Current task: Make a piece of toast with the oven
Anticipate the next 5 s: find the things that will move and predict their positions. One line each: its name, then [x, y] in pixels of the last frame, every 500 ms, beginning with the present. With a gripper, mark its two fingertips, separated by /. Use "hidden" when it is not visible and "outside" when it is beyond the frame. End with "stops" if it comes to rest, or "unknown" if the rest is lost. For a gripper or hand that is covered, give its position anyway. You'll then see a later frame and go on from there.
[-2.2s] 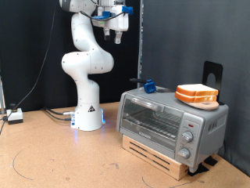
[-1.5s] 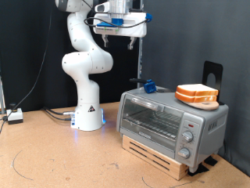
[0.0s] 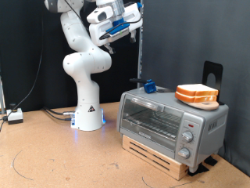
glass oven door with handle: [149, 122] [149, 122] [149, 122] [149, 122] [149, 122] [149, 122] [149, 122] [147, 124] [142, 129] [137, 134] [134, 139]
gripper: [114, 52]/[132, 43] [120, 65]/[136, 54] [121, 68]/[134, 55] [118, 80]/[132, 67] [119, 87]/[132, 73] [118, 104]/[132, 91] [123, 111]/[136, 98] [118, 114]/[132, 101] [107, 123]/[124, 111] [101, 134]/[118, 122] [95, 141]/[114, 130]

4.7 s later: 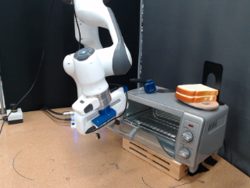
glass oven door with handle: [136, 135] [133, 141] [132, 145] [131, 149] [130, 154] [129, 157] stops
gripper: [99, 137]/[117, 125] [93, 145]/[112, 134] [92, 153]/[112, 142] [91, 163]/[111, 152] [91, 169]/[112, 158] [76, 171]/[97, 161] [65, 164]/[87, 154] [84, 149]/[101, 133] [92, 129]/[107, 110] [96, 118]/[110, 100] [122, 98]/[123, 79]

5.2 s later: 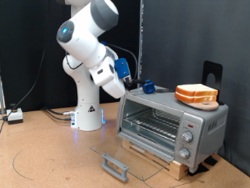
gripper: [127, 91]/[124, 75] [128, 88]/[123, 75] [143, 78]/[134, 71] [146, 69]/[135, 64] [151, 65]/[142, 60] [150, 60]/[143, 58] [144, 62]/[137, 59] [141, 64]/[135, 59] [143, 71]/[137, 66] [147, 84]/[142, 78] [151, 92]/[144, 85]

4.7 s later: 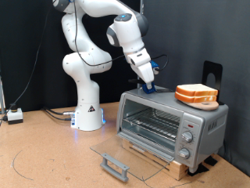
fork with blue grip block: [149, 87] [151, 86] [151, 86] [152, 84] [150, 79] [145, 74] [132, 74] [113, 78] [103, 80] [109, 80] [118, 83]
gripper: [149, 87]/[143, 81] [153, 92]/[146, 85] [153, 90]/[149, 86] [154, 88]/[150, 85] [152, 79]/[149, 77] [149, 75]/[146, 73] [131, 78]/[130, 76] [111, 81]/[112, 78] [99, 86]/[100, 83] [108, 83]/[108, 80] [119, 87]/[118, 83]

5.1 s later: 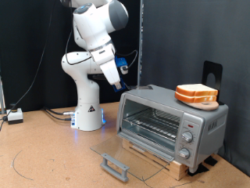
fork with blue grip block: [119, 83] [124, 89] [136, 87] [143, 88] [148, 89] [150, 89] [151, 89] [152, 88] [153, 87] stops
gripper: [119, 87]/[118, 83] [123, 92]/[121, 90] [136, 90]/[133, 87] [142, 91]/[140, 89] [147, 93]/[144, 90] [150, 92]/[147, 90] [151, 93]/[147, 90] [151, 91]/[148, 88] [153, 90]/[149, 87] stops

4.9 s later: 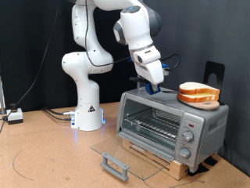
fork with blue grip block: [155, 87] [155, 87] [155, 85] [155, 85] [156, 84] [154, 81] [153, 81] [148, 84] [151, 86] [155, 87] [161, 87]
gripper: [154, 90]/[151, 88] [154, 90]/[151, 87] [155, 89]/[151, 86] [156, 88]/[152, 85] [155, 88]/[152, 86] [154, 84]/[150, 82] [153, 84]/[149, 82] [148, 88]/[144, 85] [149, 88]/[145, 85] [154, 91]/[151, 88] [158, 91]/[154, 88]

